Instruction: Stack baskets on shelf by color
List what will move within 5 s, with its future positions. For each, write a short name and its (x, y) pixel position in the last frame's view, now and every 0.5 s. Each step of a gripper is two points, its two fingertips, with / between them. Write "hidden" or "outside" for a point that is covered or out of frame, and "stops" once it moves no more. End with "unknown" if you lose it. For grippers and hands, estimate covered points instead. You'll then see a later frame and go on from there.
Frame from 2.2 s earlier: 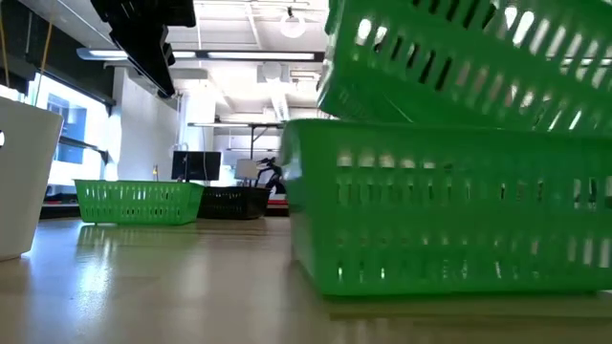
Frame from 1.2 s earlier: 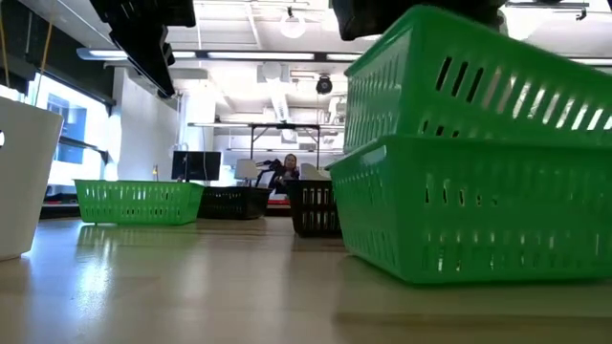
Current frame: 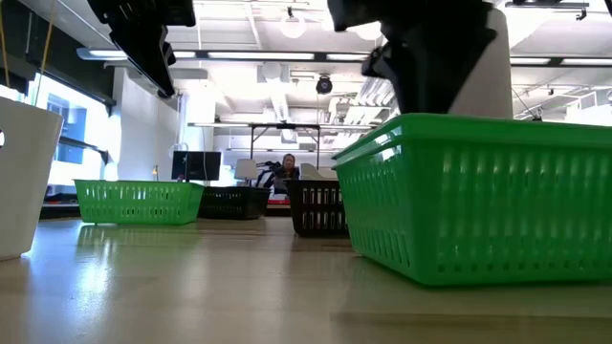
white plastic bin with handles: (5, 176) (5, 176) (5, 176) (5, 176) (5, 176) (5, 176) (5, 176) (5, 176) (9, 176) (34, 151) (72, 110)
robot's left gripper: (171, 94)/(170, 92) (170, 94)/(168, 92) (176, 98)/(170, 95) (143, 98)/(132, 89) (90, 80)/(65, 63) (38, 77)/outside (6, 121)/outside outside outside outside (68, 142)/(68, 142)
robot's right gripper: (425, 132)/(412, 136) (368, 129)/(364, 131) (361, 142)/(359, 145) (363, 148)/(361, 147) (387, 154)/(385, 151) (390, 155)/(389, 152) (396, 154)/(394, 152) (404, 153)/(402, 150) (417, 150)/(414, 148) (434, 133)/(430, 129) (428, 80)/(427, 77)

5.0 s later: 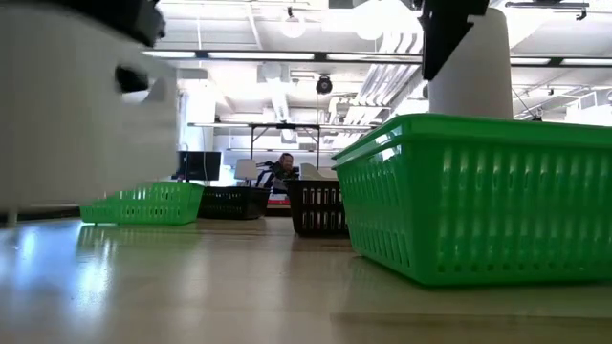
white plastic bin with handles: (72, 110) (154, 98) (227, 92) (256, 102) (249, 100) (254, 93) (255, 85) (261, 80) (271, 84) (290, 96) (321, 96)
robot's left gripper: (68, 142)/(68, 142) (167, 116)/(167, 116) (235, 105)/(235, 105) (241, 98)/(241, 98) (231, 91)/(231, 91) (236, 85)/(236, 85) (236, 74)/(236, 74) (241, 68)/(241, 68) (247, 66)/(248, 67) (252, 53)/(260, 57) (239, 47)/(246, 52)
robot's right gripper: (428, 80)/(427, 77) (420, 63)/(421, 59) (407, 72)/(409, 67) (357, 64)/(363, 60) (311, 22)/(321, 19) (298, 26)/(309, 26) (290, 47)/(302, 45) (294, 50)/(300, 49) (304, 58)/(304, 58) (314, 64)/(314, 64) (339, 67)/(339, 67)

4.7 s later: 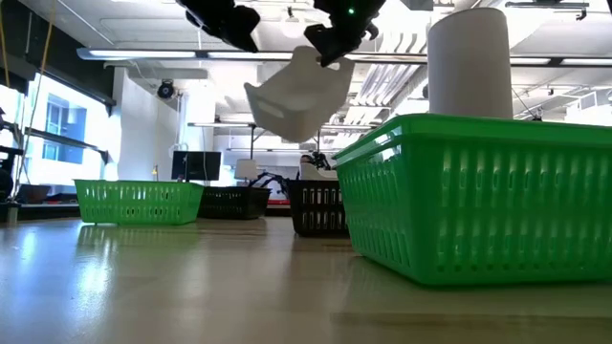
white plastic bin with handles: (299, 96) (335, 96) (361, 115) (365, 103) (358, 95) (345, 103) (348, 125) (354, 140) (355, 152) (356, 165) (356, 174)
robot's left gripper: (248, 46)/(255, 50) (235, 53)/(242, 58) (223, 68)/(230, 72) (223, 72)/(229, 76) (225, 75)/(231, 78) stops
robot's right gripper: (323, 65)/(323, 65) (354, 67)/(354, 67) (379, 89)/(379, 89) (397, 88)/(397, 88) (390, 89)/(390, 89) (381, 98)/(381, 98) (384, 117)/(384, 117) (392, 128)/(392, 128) (394, 138)/(394, 138) (394, 150)/(395, 150) (390, 145)/(399, 147)

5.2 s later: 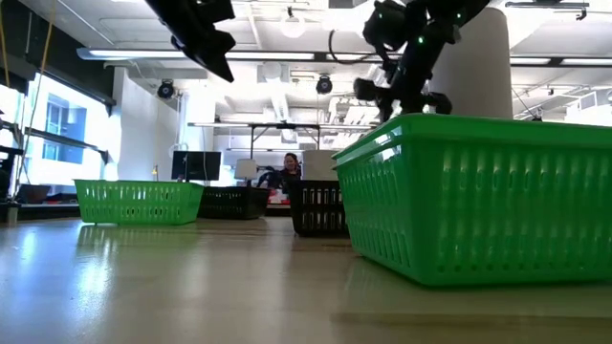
robot's left gripper: (226, 77)/(231, 81) (217, 89)/(221, 93) (233, 116)/(234, 119) (232, 124)/(232, 124) (221, 123)/(218, 121) (208, 118)/(202, 115) stops
robot's right gripper: (380, 133)/(390, 135) (353, 114)/(360, 117) (351, 114)/(356, 117) (352, 108)/(353, 113) (355, 97)/(352, 100) (361, 99)/(358, 103) (363, 105)/(360, 108) (369, 114)/(365, 117) (376, 169)/(369, 169) (381, 195)/(374, 193) (383, 207)/(382, 206)

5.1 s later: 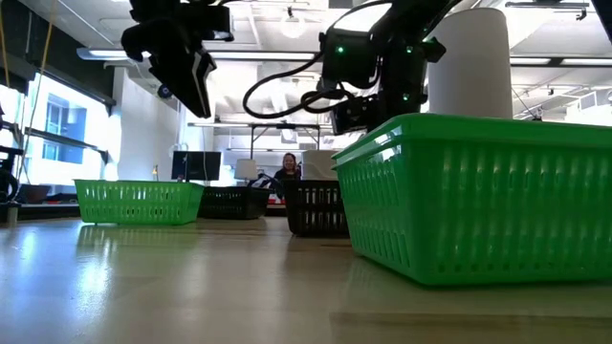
black slotted plastic basket: (342, 208) (307, 181) (266, 119) (250, 68) (246, 64) (245, 99) (243, 114) (239, 115) (232, 112) (225, 99) (225, 99)
robot's left gripper: (207, 117)/(202, 117) (208, 118)/(205, 121) (196, 99)/(197, 102) (184, 77)/(188, 78) (183, 70)/(188, 70) (188, 66)/(195, 64) (200, 76)/(208, 73) (204, 91)/(214, 91) (203, 95)/(213, 96) (201, 97)/(208, 98) (205, 99)/(205, 99)
robot's right gripper: (382, 206)/(382, 206) (352, 180)/(352, 180) (305, 122)/(305, 122) (283, 83)/(283, 83) (277, 65)/(277, 65) (284, 116)/(284, 116) (277, 118)/(277, 118) (276, 119)/(276, 119) (270, 116)/(270, 116) (262, 102)/(262, 102) (263, 102)/(263, 102)

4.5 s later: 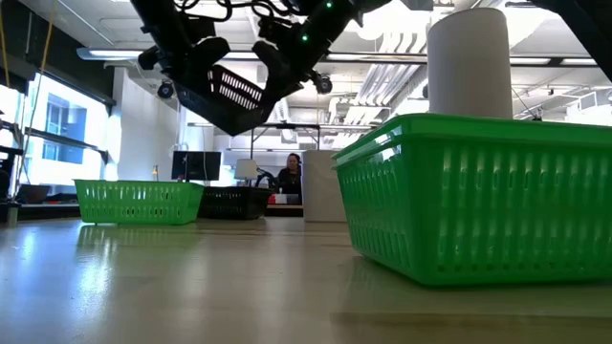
black slotted plastic basket: (225, 99) (225, 99) (229, 107) (235, 117) (237, 144) (232, 164) (234, 181) (234, 185) (231, 186) (233, 190) (233, 192)
robot's left gripper: (201, 97)/(208, 98) (205, 99)/(205, 99) (201, 104)/(201, 104) (208, 119)/(208, 119) (216, 153)/(216, 153) (208, 172)/(208, 172) (206, 188)/(206, 188) (206, 192)/(210, 191) (209, 192)/(218, 189) (212, 177)/(220, 173) (199, 175)/(208, 174)
robot's right gripper: (262, 102)/(262, 102) (263, 102)/(263, 102) (269, 79)/(276, 80) (307, 53)/(313, 53) (322, 61)/(327, 60) stops

